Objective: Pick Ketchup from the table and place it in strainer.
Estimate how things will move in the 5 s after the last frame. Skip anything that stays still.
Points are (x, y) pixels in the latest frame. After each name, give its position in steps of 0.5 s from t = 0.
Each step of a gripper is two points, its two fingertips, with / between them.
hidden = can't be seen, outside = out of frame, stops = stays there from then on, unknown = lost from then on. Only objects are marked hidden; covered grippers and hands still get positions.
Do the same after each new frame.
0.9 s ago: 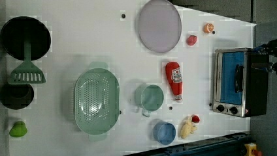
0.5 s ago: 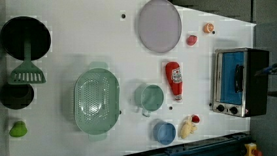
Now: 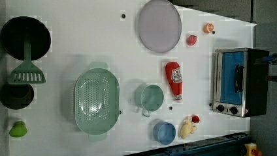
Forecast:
red ketchup bottle: (174, 80) (174, 80) (174, 80) (174, 80) (178, 80) (189, 81) (200, 81) (211, 80) (177, 88) (139, 95) (112, 98)
black robot gripper: (254, 62)/(266, 78) (211, 68)/(218, 67) (191, 76)/(200, 76) (179, 80)/(188, 80) (176, 82)/(184, 82) (184, 82)/(193, 83) (192, 83)/(201, 83) (201, 81)/(211, 83) (165, 91)/(175, 92) (131, 97)/(140, 98) (109, 98)/(118, 98)

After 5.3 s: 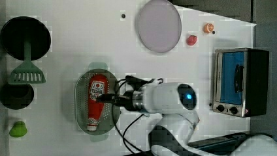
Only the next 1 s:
black robot gripper: (97, 99)/(105, 99) (148, 74)/(164, 84) (220, 69)/(233, 90)

